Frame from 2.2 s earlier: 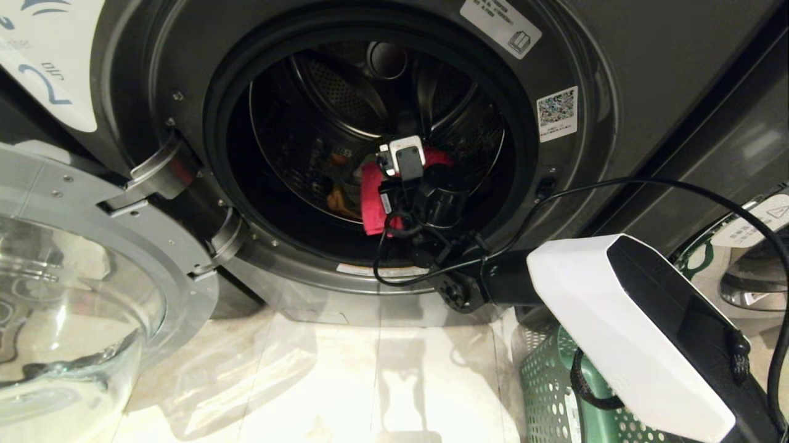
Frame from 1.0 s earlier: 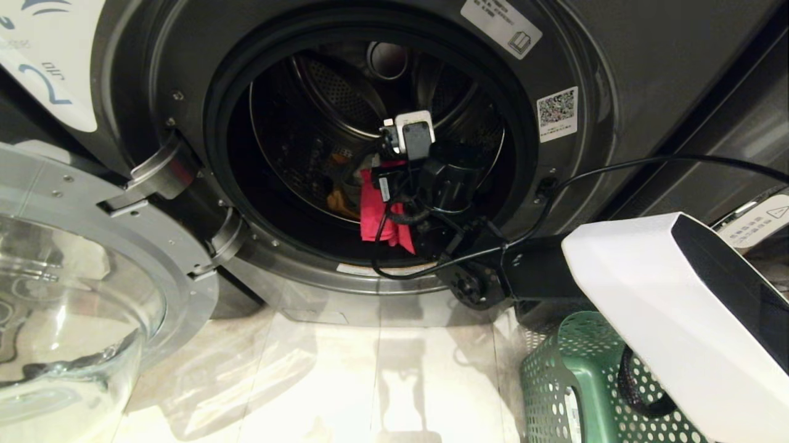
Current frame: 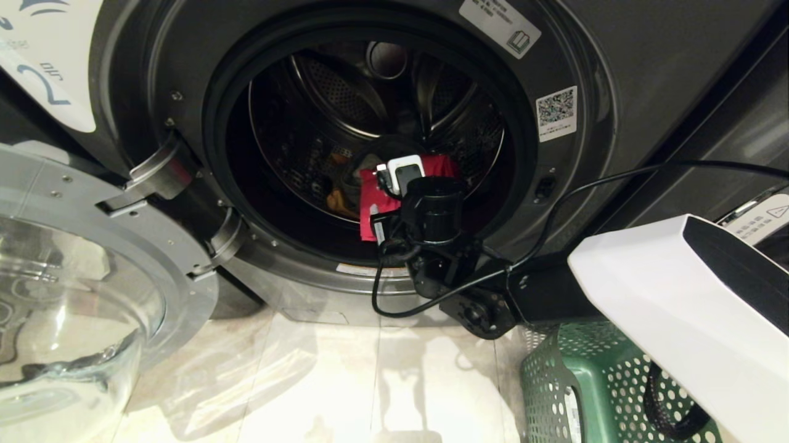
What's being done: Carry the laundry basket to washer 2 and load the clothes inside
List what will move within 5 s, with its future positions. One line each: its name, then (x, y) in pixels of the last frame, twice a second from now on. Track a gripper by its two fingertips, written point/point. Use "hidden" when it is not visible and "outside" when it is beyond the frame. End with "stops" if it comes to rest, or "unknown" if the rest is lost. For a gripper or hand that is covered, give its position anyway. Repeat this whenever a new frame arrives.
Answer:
robot's right gripper: (374, 205)/(423, 195) (404, 203)/(406, 203) (422, 178)/(424, 177) (411, 150)/(413, 150) (388, 228)/(390, 228) (485, 300)/(488, 299) (686, 363)/(688, 362) outside outside outside outside

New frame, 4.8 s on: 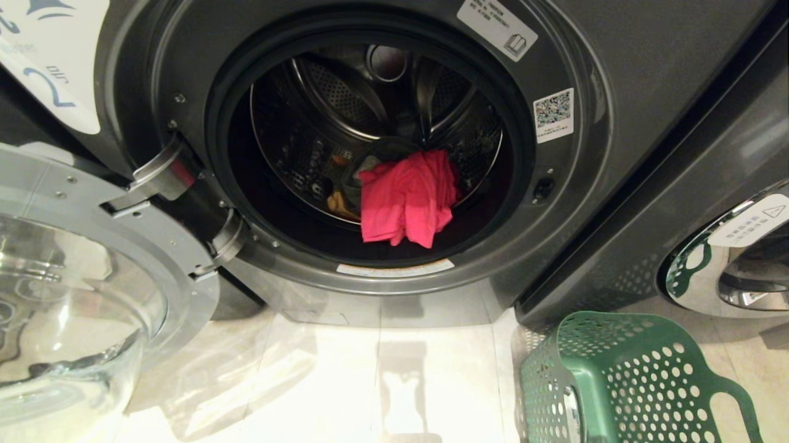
red garment: (408, 196) (407, 214) (407, 231) (407, 241) (409, 247) (413, 247) (434, 246) (457, 245) (466, 237) (464, 221) (462, 208)
round glass washer door: (25, 305) (40, 300) (54, 296) (63, 298) (69, 300) (75, 301) (100, 299) (127, 296) (148, 279) (165, 250) (180, 225)

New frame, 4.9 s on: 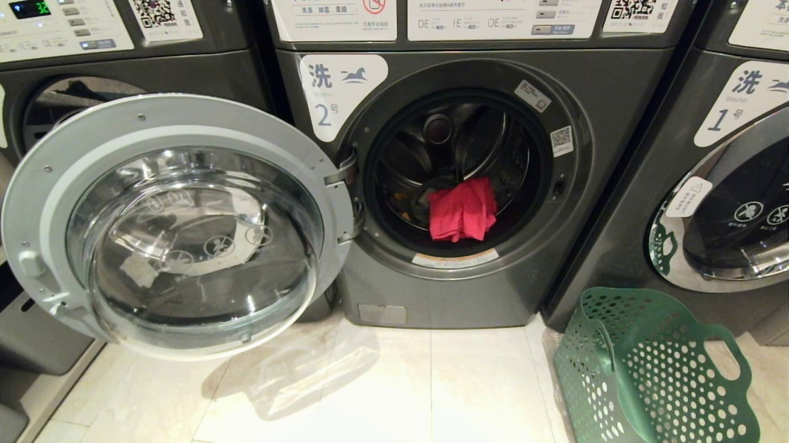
round glass washer door: (180, 225) (180, 225) (180, 225) (179, 224) (179, 223) (179, 223) (177, 235) (185, 268) (265, 299) (352, 261) (440, 222)
robot's left gripper: outside outside outside outside (35, 117)/(37, 116) (62, 140)/(63, 139) (78, 162)/(80, 160) (98, 177)/(100, 176) (175, 238)/(177, 237) (314, 204)/(316, 203) (247, 143)/(250, 142)

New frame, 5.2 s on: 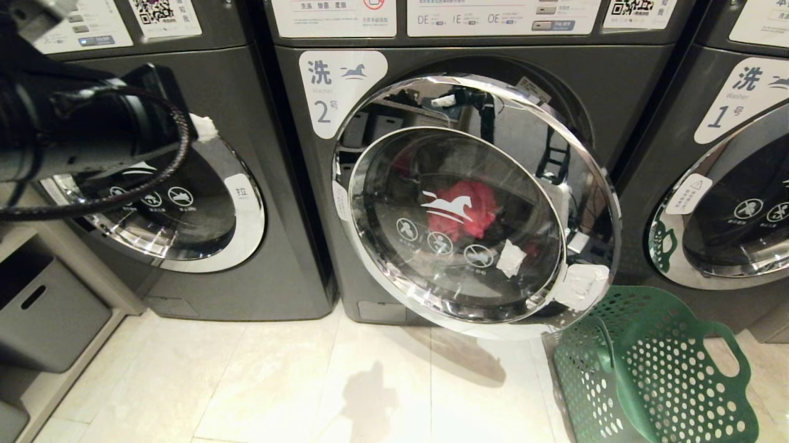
round glass washer door: (475, 207) (475, 193) (475, 187) (473, 183) (469, 174) (466, 168) stops
robot's left gripper: (214, 127)/(216, 126) (140, 108)/(143, 106) (130, 117)/(133, 116) (134, 121)/(137, 120) (138, 125)/(140, 123) (138, 138)/(141, 137) (132, 142)/(135, 141) (116, 130)/(119, 129) (66, 195)/(69, 194) (81, 339)/(83, 340) outside
robot's right gripper: (787, 411)/outside (620, 312)/(622, 311) (578, 258)/(580, 258) (559, 234)/(560, 234) (551, 202)/(552, 202) (552, 180)/(554, 179) (555, 184)/(557, 183) (565, 223)/(567, 223) (646, 334)/(648, 334) outside outside

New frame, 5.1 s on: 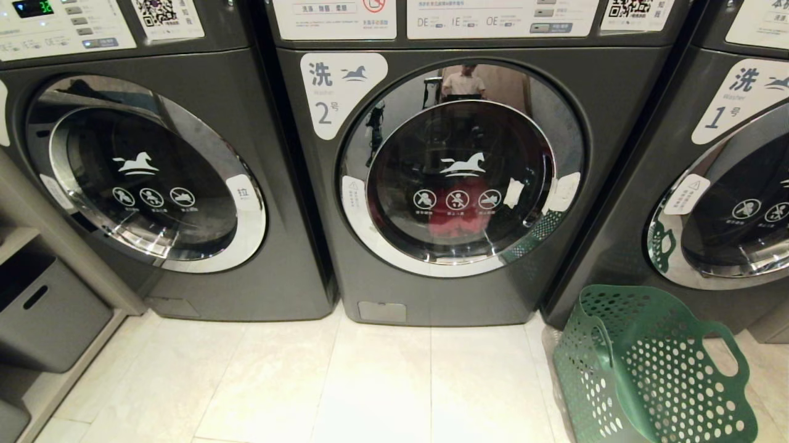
red garment: (462, 208) (462, 208) (462, 208) (462, 208) (462, 208) (462, 208) (462, 208) (462, 208) (462, 208) (462, 219) (464, 229)
round glass washer door: (465, 167) (465, 167) (465, 167) (465, 167) (465, 167) (465, 167) (465, 167) (465, 167) (465, 167) (466, 179) (470, 190)

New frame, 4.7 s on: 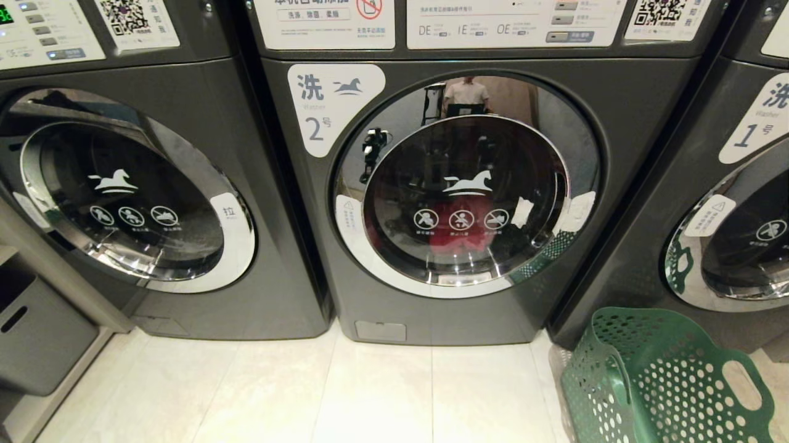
red garment: (462, 225) (465, 231) (467, 222) (468, 212) (464, 231) (460, 252) (457, 264) (455, 275) stops
round glass washer door: (467, 186) (471, 192) (474, 182) (477, 171) (470, 207) (464, 237) (460, 256) (457, 274) (455, 283) stops
robot's right gripper: outside outside outside outside outside outside outside outside outside (739, 361)/(742, 359) (606, 277)/(609, 276)

